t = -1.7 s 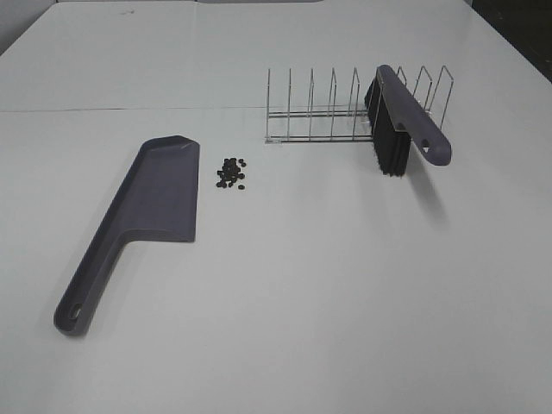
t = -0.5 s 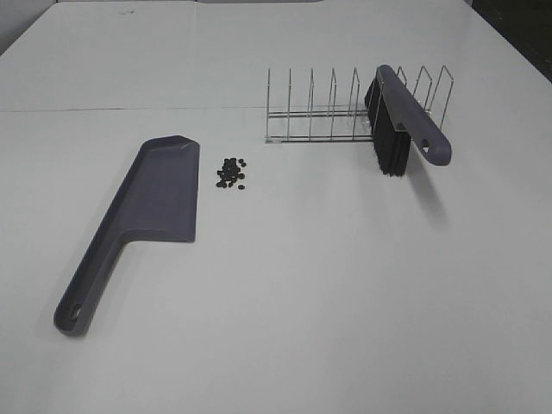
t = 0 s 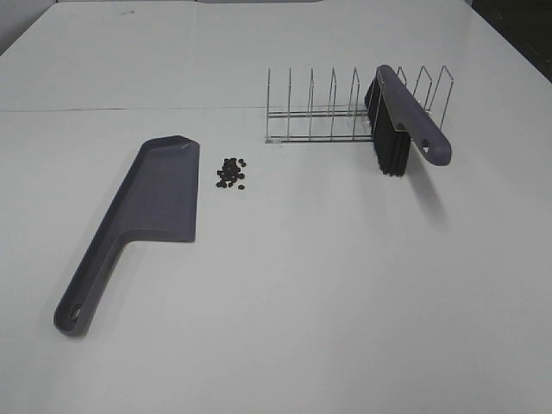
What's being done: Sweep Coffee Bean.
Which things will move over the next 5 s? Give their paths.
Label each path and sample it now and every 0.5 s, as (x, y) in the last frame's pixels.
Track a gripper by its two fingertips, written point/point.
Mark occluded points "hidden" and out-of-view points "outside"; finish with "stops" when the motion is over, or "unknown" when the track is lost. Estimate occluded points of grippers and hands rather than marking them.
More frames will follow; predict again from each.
left gripper: outside outside outside outside outside outside outside outside outside (16, 172)/(64, 168) (57, 239)/(118, 239)

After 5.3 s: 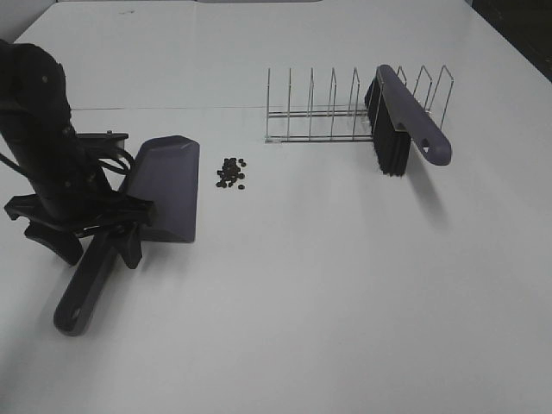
dark purple dustpan: (138, 217) (138, 217) (143, 218) (138, 200) (133, 184) stops
left gripper: (73, 264)/(133, 268) (80, 265)/(136, 270) (90, 262)/(123, 267) (84, 243)/(116, 248) (78, 228)/(111, 233) stops
right gripper: outside outside outside outside outside outside outside outside (383, 40)/(426, 40) (382, 89)/(418, 87) (385, 100)/(418, 98)

